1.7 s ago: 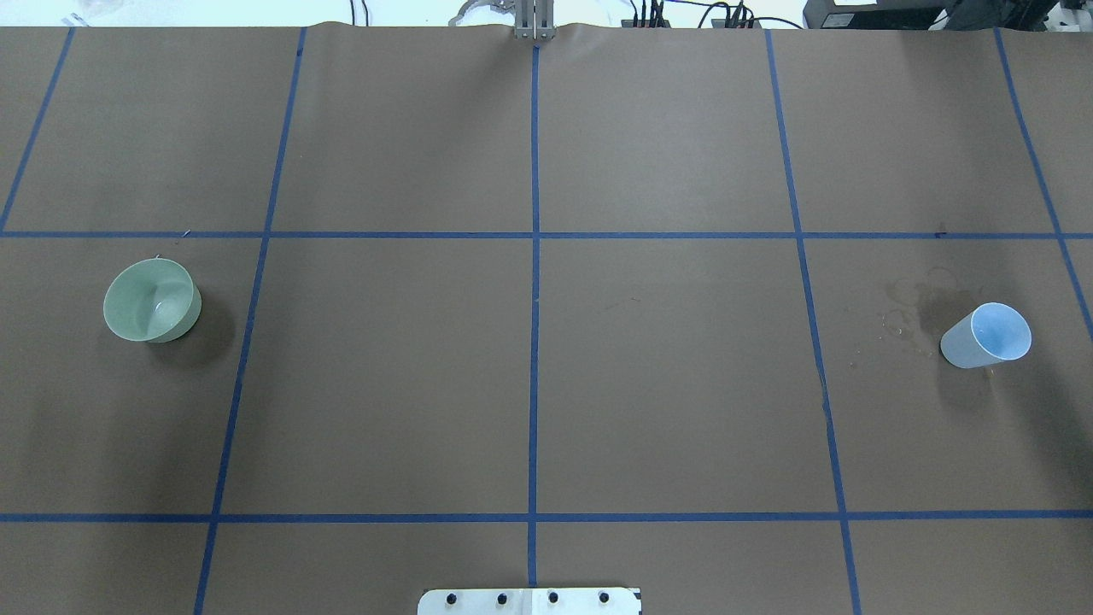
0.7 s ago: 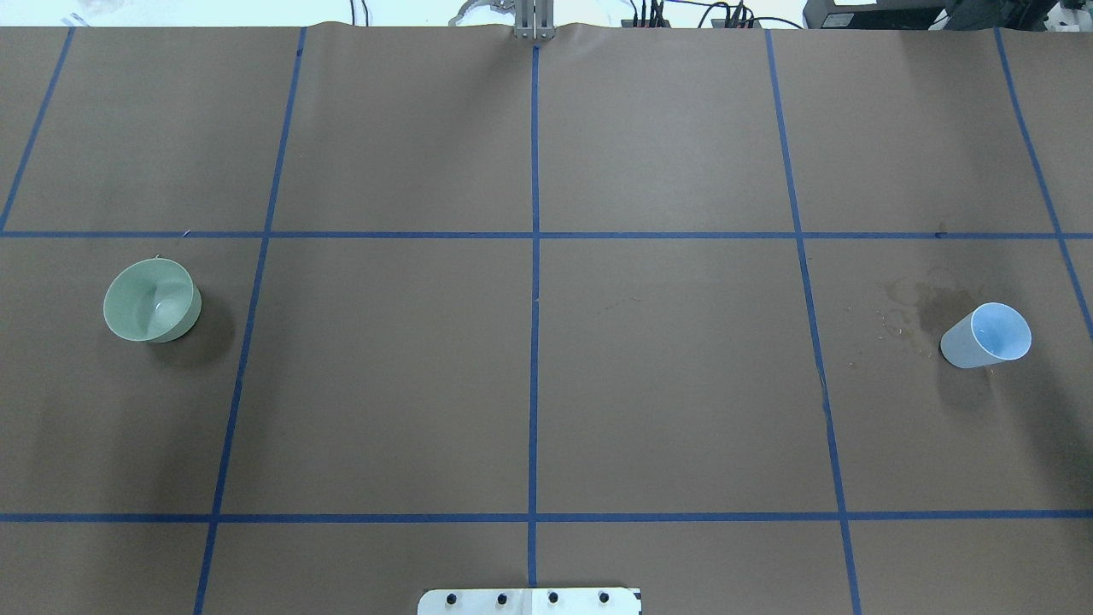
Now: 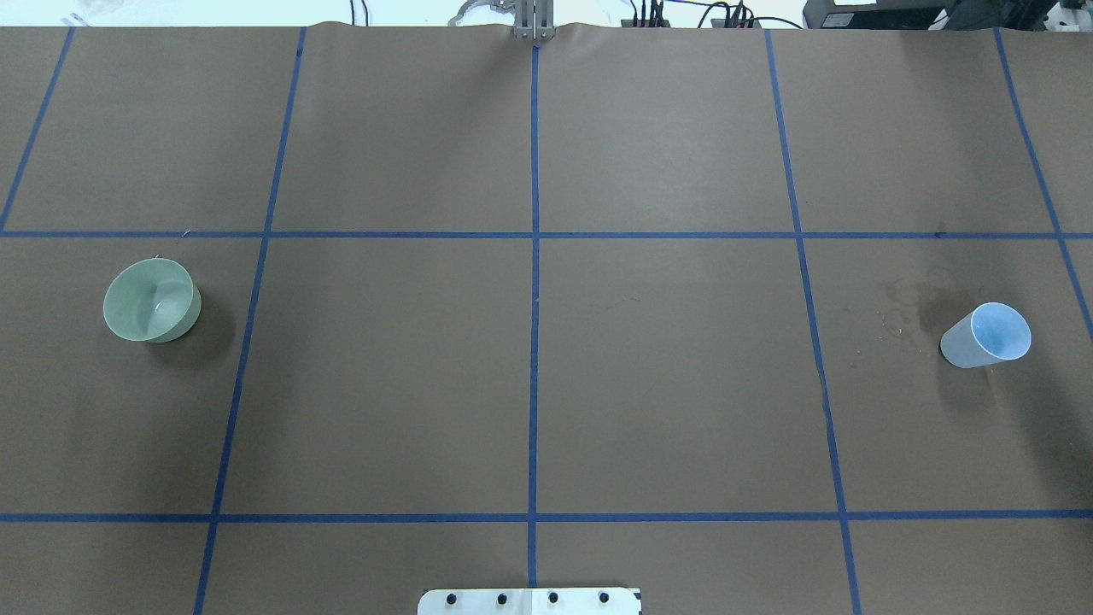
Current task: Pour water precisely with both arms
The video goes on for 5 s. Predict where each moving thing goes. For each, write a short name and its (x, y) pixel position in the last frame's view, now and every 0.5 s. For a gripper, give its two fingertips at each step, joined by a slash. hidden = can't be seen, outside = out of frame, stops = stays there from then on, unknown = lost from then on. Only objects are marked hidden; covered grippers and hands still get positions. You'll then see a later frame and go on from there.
pale green bowl: (152, 301) (152, 301) (152, 301) (152, 301) (152, 301) (159, 304) (231, 290) (370, 258) (488, 252) (526, 262) (533, 266)
robot's left gripper: outside outside/(51, 294) (39, 272)/(102, 274) (68, 279)/(129, 281) (73, 298)/(125, 301) (109, 318)/(116, 317) (185, 281)/(186, 281) (334, 277)/(336, 277) (452, 262)/(454, 262) (485, 274)/(487, 274) (492, 277)/(494, 276)

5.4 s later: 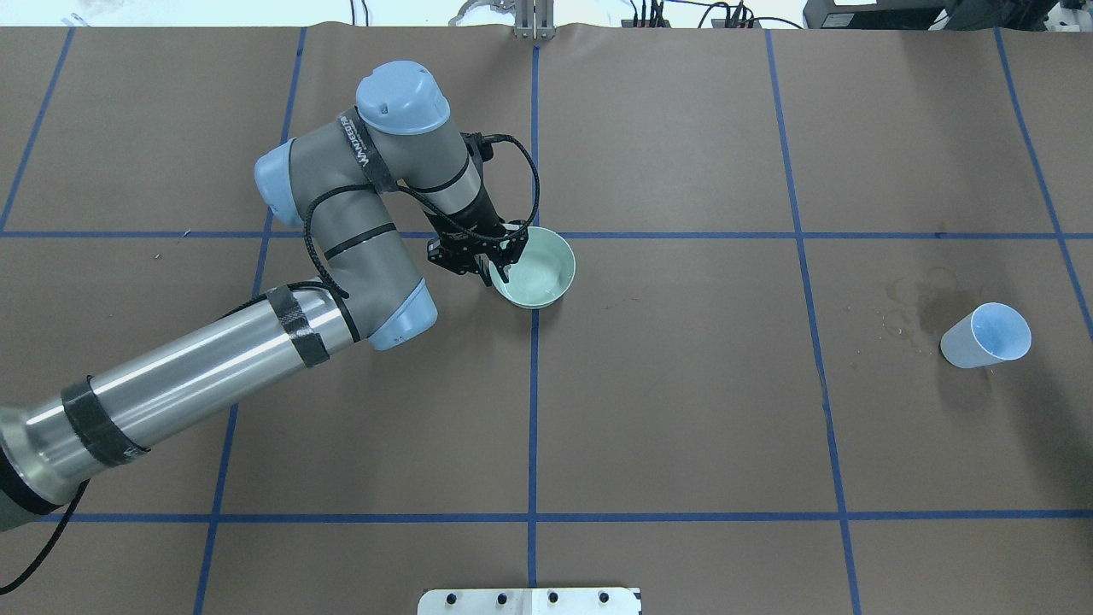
robot's left gripper: (489, 278)/(499, 276) (473, 252)/(526, 240) (404, 241)/(467, 221) (388, 242)/(451, 223) stops
robot's right gripper: outside outside outside (1050, 332)/(1088, 298) (1062, 337)/outside (1027, 350)/(1070, 320) (1012, 367)/(1056, 334) (1002, 375)/(1044, 342) (988, 377)/(1031, 344) (976, 369)/(1020, 337) (970, 362)/(1015, 330)

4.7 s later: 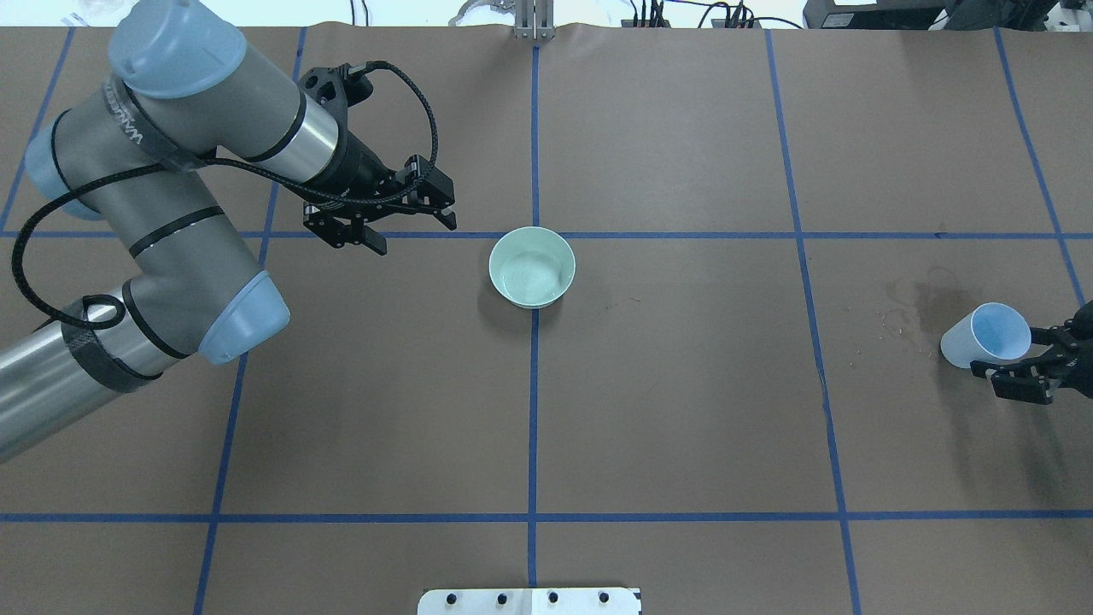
light blue cup: (987, 337) (987, 337) (987, 337) (983, 332) (975, 323) (962, 312) (832, 232) (701, 197) (607, 218) (587, 233) (572, 241)
robot's left gripper: (386, 245)/(449, 223) (385, 246)/(449, 224) (385, 246)/(449, 224) (385, 246)/(449, 224) (385, 246)/(449, 224) (385, 246)/(449, 223) (362, 230)/(424, 209) (286, 216)/(347, 202) (231, 208)/(291, 198) (221, 213)/(281, 203) (216, 217)/(276, 207)
robot's right gripper: (973, 367)/(1017, 335) (969, 361)/(1013, 329) (966, 361)/(1007, 329) (964, 358)/(1005, 325) (958, 354)/(995, 321) (937, 326)/(968, 300) (802, 238)/(836, 216) (658, 217)/(698, 193) (581, 251)/(617, 218) (554, 255)/(580, 216) (564, 261)/(580, 218)

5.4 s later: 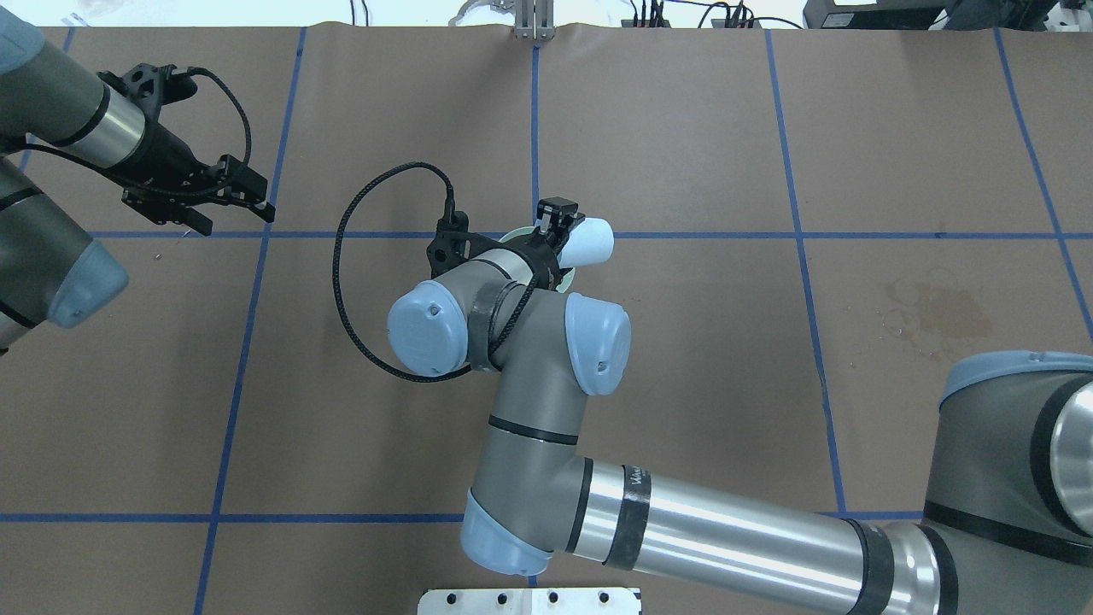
light blue cup: (572, 243) (575, 241) (581, 238) (578, 236) (586, 233) (632, 225) (751, 216) (890, 244) (963, 279) (989, 289) (1000, 297)
robot's right gripper: (568, 261)/(578, 217) (571, 258)/(574, 213) (581, 257)/(581, 211) (585, 254)/(584, 208) (563, 254)/(573, 211) (628, 242)/(660, 205) (739, 224)/(788, 201) (865, 257)/(913, 244) (946, 289)/(992, 282) (970, 300)/(1013, 296) (974, 301)/(1017, 298)

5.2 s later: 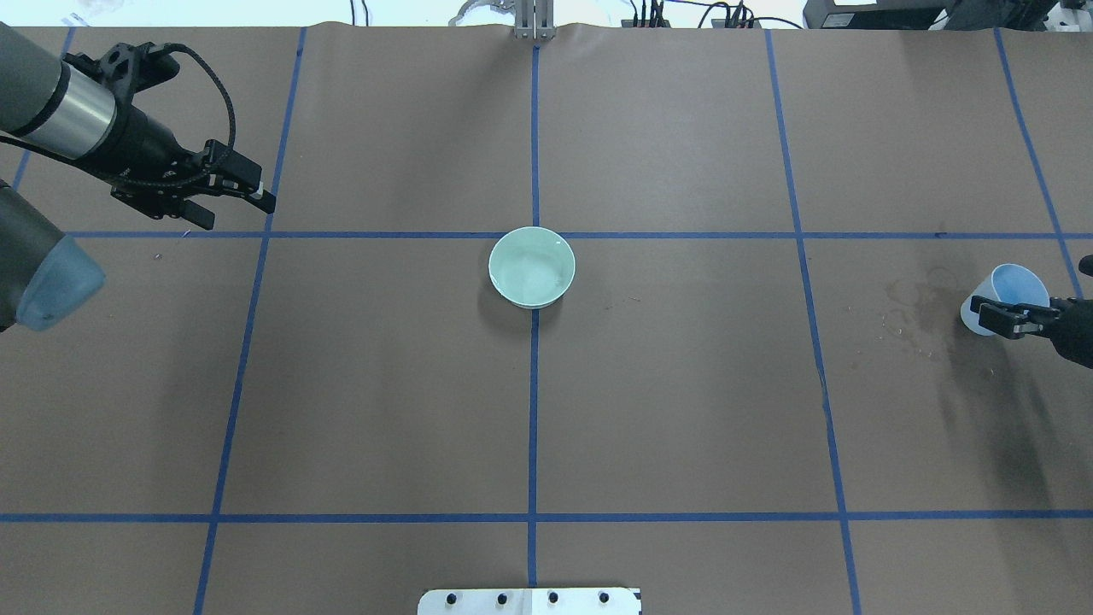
pale green bowl: (531, 268) (531, 268) (531, 268) (531, 268) (531, 268) (531, 268) (531, 268) (531, 268) (530, 269) (480, 269) (369, 267)
robot's left gripper: (213, 221)/(270, 207) (213, 221)/(271, 206) (211, 219)/(269, 205) (208, 220)/(268, 204) (217, 222)/(278, 206) (329, 232)/(394, 220) (427, 254)/(489, 248) (453, 271)/(511, 268) (466, 278)/(500, 276) (489, 272)/(490, 272) (397, 252)/(398, 252)
robot's right gripper: (975, 303)/(1021, 299) (987, 311)/(1037, 308) (988, 315)/(1048, 311) (1012, 312)/(1071, 307) (1069, 252)/outside outside outside outside outside stops

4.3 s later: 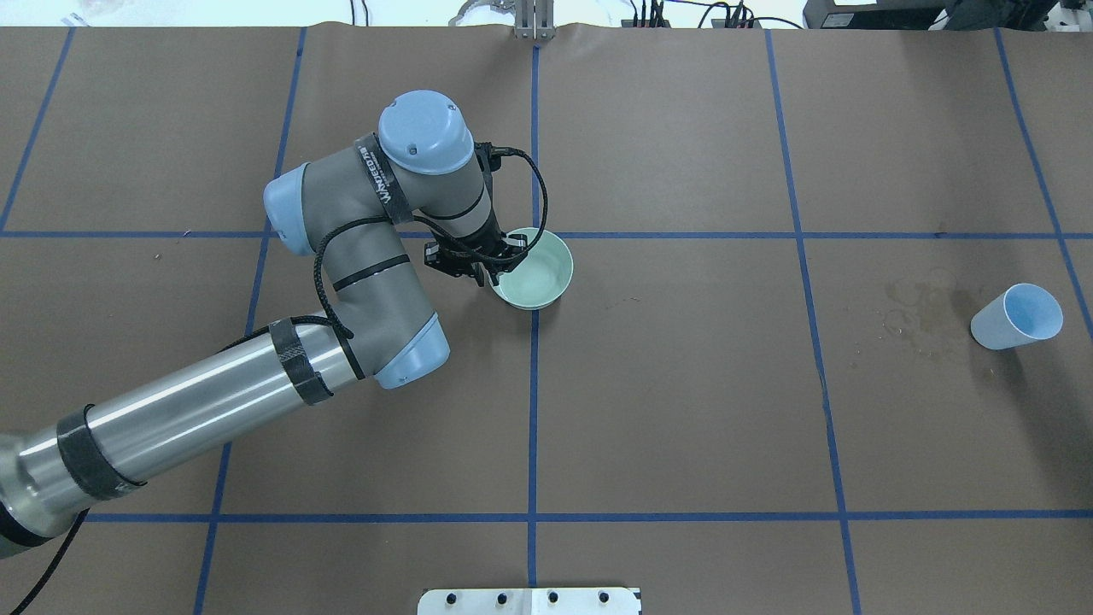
pale green bowl: (529, 270) (419, 268) (307, 268) (175, 293) (85, 337) stops
robot's left gripper: (477, 278)/(492, 277) (474, 253)/(475, 253) (256, 270)/(257, 270) (76, 306)/(77, 306) (32, 334)/(34, 334) outside/(27, 312) outside outside outside outside outside

